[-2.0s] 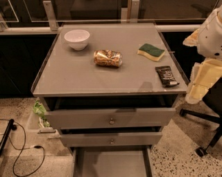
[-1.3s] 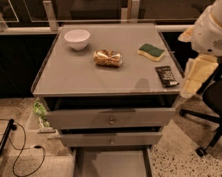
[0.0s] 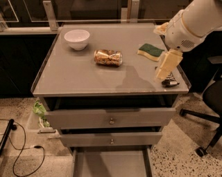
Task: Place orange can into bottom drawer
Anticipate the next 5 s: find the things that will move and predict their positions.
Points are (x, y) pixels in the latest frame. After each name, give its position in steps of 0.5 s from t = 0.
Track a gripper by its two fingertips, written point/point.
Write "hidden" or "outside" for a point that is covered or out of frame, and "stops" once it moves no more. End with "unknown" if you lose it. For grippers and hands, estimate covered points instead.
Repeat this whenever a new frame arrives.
robot gripper: (157, 80)/(155, 31) (143, 77)/(144, 33) (135, 74)/(136, 35) (128, 74)/(129, 38) (122, 74)/(122, 40) (117, 73)/(117, 42) (114, 72)/(116, 43) (111, 70)/(114, 45) (111, 68)/(113, 47) (110, 66)/(113, 50) (112, 67)/(113, 52)

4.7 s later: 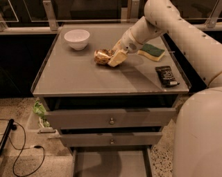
orange can: (108, 57) (110, 60) (113, 63) (119, 68) (132, 80) (136, 83) (139, 97) (141, 117) (145, 130) (147, 135) (146, 142)
robot gripper: (110, 65)/(112, 50) (113, 68)/(114, 53) (116, 71)/(116, 55) (122, 78)/(121, 60) (134, 92)/(135, 72) (138, 95)/(139, 75) (140, 110)/(142, 88) (143, 131)/(145, 107) (146, 143)/(148, 120) (148, 147)/(150, 125) (147, 154)/(148, 133)

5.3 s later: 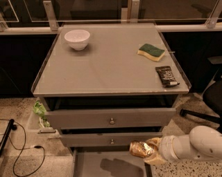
orange can: (144, 150) (143, 158) (142, 160) (142, 164) (140, 167) (138, 167) (134, 166) (129, 165) (126, 166) (124, 166) (124, 166)
robot gripper: (145, 161)/(146, 141) (143, 168)/(146, 150) (143, 170)/(145, 153) (142, 174)/(144, 157) (140, 176)/(143, 160) (139, 175)/(141, 160) (134, 174)/(137, 160) (130, 173)/(133, 160) (127, 173)/(130, 160) (125, 174)/(128, 161) (125, 174)/(128, 161)

